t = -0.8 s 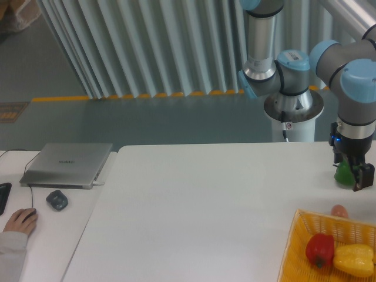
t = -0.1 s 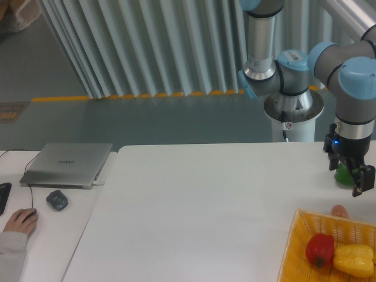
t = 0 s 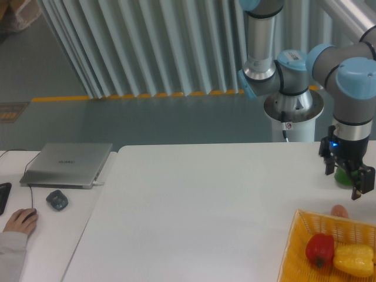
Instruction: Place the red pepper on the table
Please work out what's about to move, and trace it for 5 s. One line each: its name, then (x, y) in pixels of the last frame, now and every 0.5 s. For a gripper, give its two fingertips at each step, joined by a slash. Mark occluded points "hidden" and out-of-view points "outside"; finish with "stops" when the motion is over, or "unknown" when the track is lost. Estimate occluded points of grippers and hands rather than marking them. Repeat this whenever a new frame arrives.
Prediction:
red bell pepper: (320, 250) (320, 250) (320, 250) (320, 250) (320, 250) (320, 250) (320, 250) (320, 250) (320, 250) (322, 245) (337, 224)
gripper: (355, 197)/(330, 174) (343, 205)/(308, 188) (329, 229)/(292, 220) (332, 237)/(295, 228) (335, 245)/(300, 237) (335, 246)/(300, 237) (336, 250)/(301, 242) (338, 252)/(305, 245) (335, 252)/(309, 247) (334, 250)/(313, 245) (345, 224)/(323, 221)

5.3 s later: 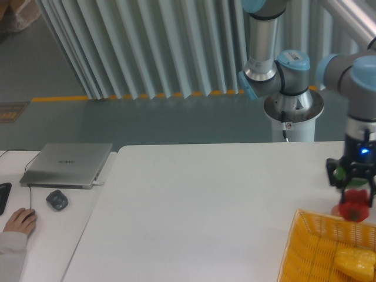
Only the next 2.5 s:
gripper: (371, 201)/(348, 197) outside outside outside outside (375, 205)/(349, 182)

